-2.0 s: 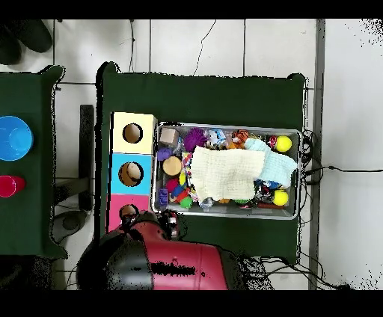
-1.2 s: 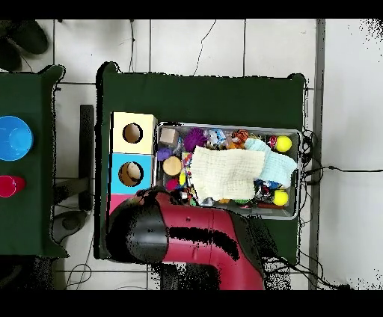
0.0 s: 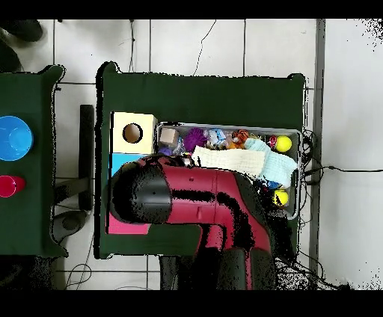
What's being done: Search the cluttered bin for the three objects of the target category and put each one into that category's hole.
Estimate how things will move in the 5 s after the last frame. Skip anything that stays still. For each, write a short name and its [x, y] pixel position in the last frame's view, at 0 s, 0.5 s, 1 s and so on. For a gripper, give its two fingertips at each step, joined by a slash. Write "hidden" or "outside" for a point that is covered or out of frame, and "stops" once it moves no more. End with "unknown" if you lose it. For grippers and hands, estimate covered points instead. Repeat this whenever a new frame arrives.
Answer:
gripper: [169, 157]/[184, 156] [186, 138]/[202, 136] [185, 126]/[200, 124] [180, 119]/[195, 117] [185, 109]/[201, 107] [209, 95]/[225, 94] [215, 81]/[232, 80] [191, 86]/[206, 83] [179, 113]/[193, 111] [180, 129]/[193, 127] [186, 131]/[200, 129]

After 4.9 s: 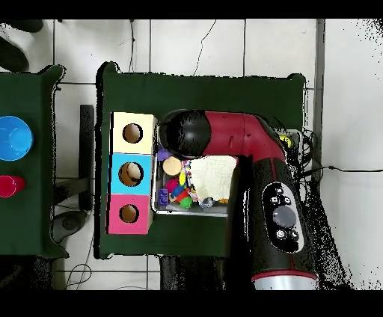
blue plastic bowl: [12, 138] [12, 138] [1, 139] hidden hidden hidden hidden hidden hidden hidden hidden
red plastic cup: [10, 186] hidden [1, 149] hidden hidden hidden hidden hidden hidden hidden hidden
gripper: [185, 130]/[198, 129] [192, 124]/[206, 123] [197, 114]/[211, 112] [203, 96]/[218, 95] [215, 99]/[230, 98] [208, 116]/[221, 116] [190, 129]/[203, 129] [184, 140]/[197, 140] [189, 142]/[201, 143] [187, 146]/[199, 148] [182, 145]/[193, 149]

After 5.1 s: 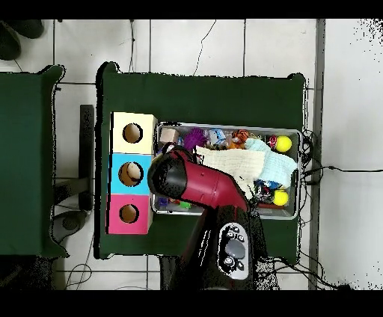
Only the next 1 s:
gripper: [181, 145]/[192, 150] [186, 151]/[197, 157] [194, 159]/[204, 166]

